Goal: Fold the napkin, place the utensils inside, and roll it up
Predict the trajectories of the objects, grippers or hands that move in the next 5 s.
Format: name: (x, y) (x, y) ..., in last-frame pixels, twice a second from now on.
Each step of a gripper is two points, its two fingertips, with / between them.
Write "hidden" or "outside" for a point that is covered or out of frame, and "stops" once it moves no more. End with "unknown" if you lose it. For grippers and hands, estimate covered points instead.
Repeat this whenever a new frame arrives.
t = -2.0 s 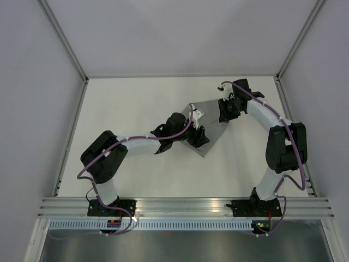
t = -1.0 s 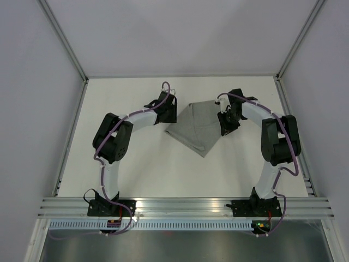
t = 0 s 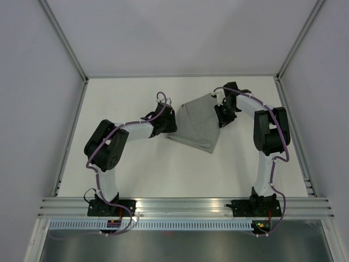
grey cloth napkin: (198, 124) (198, 124) (198, 124) (198, 124) (198, 124) (198, 124) (199, 124) (201, 125) (204, 128) (207, 131) (210, 134)
robot's left gripper: (171, 128)/(177, 128) (160, 118)/(168, 117) (153, 106)/(162, 105) (144, 107)/(154, 106) (143, 110)/(154, 109) (147, 115)/(157, 115) (157, 119)/(166, 120) (171, 127)/(178, 132) (185, 139)/(191, 147) (196, 140)/(200, 151) (200, 144)/(202, 156)
robot's right gripper: (221, 126)/(223, 125) (222, 125)/(227, 123) (204, 123)/(210, 116) (191, 145)/(194, 134) (189, 147)/(193, 136) (191, 143)/(192, 138) (192, 142)/(192, 140) (196, 143)/(196, 142) (200, 146)/(200, 145) (203, 151)/(203, 150) (205, 156)/(206, 155)

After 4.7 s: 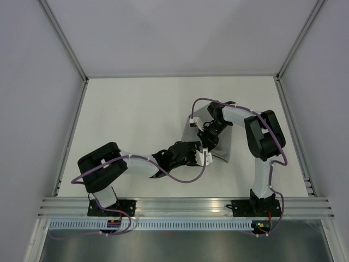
robot's left gripper: (199, 143)/(201, 154) (201, 148)/(202, 160) (203, 155)/(203, 157) (205, 157)/(205, 157) (205, 156)/(205, 157) (204, 156)/(204, 156) (202, 155)/(202, 155) (201, 155)/(201, 155) (200, 155)/(201, 156) (200, 153)/(201, 154) (196, 146)/(197, 147)
robot's right gripper: (204, 153)/(204, 152) (206, 157)/(206, 156) (206, 157)/(207, 156) (208, 158)/(209, 155) (215, 144)/(218, 139) (227, 141)/(233, 134) (216, 156)/(218, 145) (207, 160)/(207, 150) (205, 156)/(205, 153) stops

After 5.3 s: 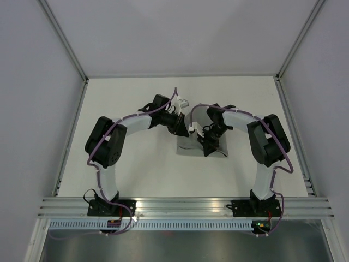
grey cloth napkin: (202, 133) (202, 133) (203, 134) (204, 134) (206, 134) (207, 133) (208, 132) (210, 138) (210, 139) (209, 140) (208, 142)
robot's left gripper: (188, 135)/(189, 136) (180, 126)/(182, 128) (198, 143)/(200, 148) (202, 151)/(203, 156) (204, 150)/(204, 157) (206, 153)/(206, 156) (208, 155)/(208, 157) (209, 157)/(209, 159) (209, 159)/(209, 159) (208, 163)/(208, 163) (207, 165)/(207, 165)
robot's right gripper: (205, 155)/(205, 154) (205, 155)/(205, 154) (204, 154)/(205, 154) (205, 155)/(205, 155) (206, 156)/(206, 155) (208, 156)/(208, 156) (210, 154)/(212, 152) (216, 133)/(220, 129) (226, 138)/(230, 131) (218, 159)/(220, 149) (210, 167)/(210, 156)

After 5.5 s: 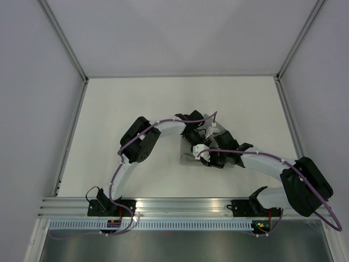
robot's left gripper: (206, 164)/(206, 165) (201, 156)/(202, 157) (190, 137)/(191, 138) (185, 127)/(187, 129) (197, 145)/(199, 149) (201, 157)/(202, 163) (203, 156)/(204, 163) (205, 157)/(206, 159) (208, 159)/(208, 159) stops
robot's right gripper: (208, 165)/(208, 162) (205, 163)/(205, 160) (205, 162)/(205, 160) (205, 161)/(205, 159) (205, 160)/(205, 159) (206, 160)/(206, 159) (206, 160)/(206, 159) (206, 160)/(206, 159) (209, 160)/(209, 158) (212, 150)/(214, 147) (229, 139)/(232, 134)

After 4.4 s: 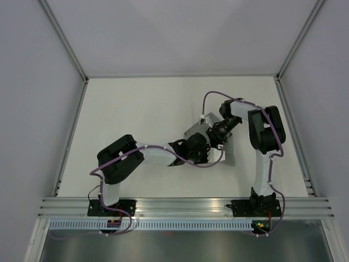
robot's left gripper: (209, 159)/(209, 159) (209, 158)/(209, 158) (210, 157)/(210, 157) (210, 158)/(210, 158) (210, 157)/(210, 158) (204, 154)/(206, 156) (197, 152)/(200, 154) (189, 132)/(192, 135) (196, 142)/(200, 149) (202, 154)/(204, 162) (204, 153)/(206, 159)
robot's right gripper: (210, 155)/(212, 152) (223, 138)/(226, 135) (225, 153)/(228, 143) (212, 160)/(214, 149) (210, 160)/(211, 157) (208, 159)/(208, 156) stops

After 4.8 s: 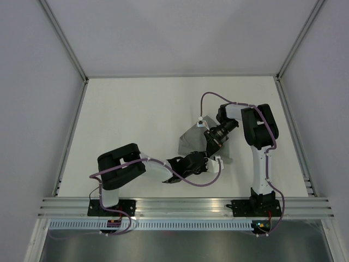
robot's left gripper: (204, 153)/(206, 160) (205, 156)/(205, 156) (206, 155)/(207, 156) (207, 153)/(207, 154) (207, 153)/(207, 153) (205, 155)/(205, 155) (202, 152)/(203, 154) (196, 138)/(198, 141) (181, 118)/(185, 121) (195, 138)/(199, 144) (201, 150)/(203, 158)
robot's right gripper: (206, 157)/(206, 157) (207, 157)/(207, 156) (210, 154)/(210, 152) (222, 140)/(223, 136) (219, 152)/(222, 142) (210, 157)/(212, 147) (209, 155)/(209, 151) (208, 155)/(208, 151) (208, 154)/(208, 151) (207, 153)/(208, 152) (208, 156)/(208, 155)

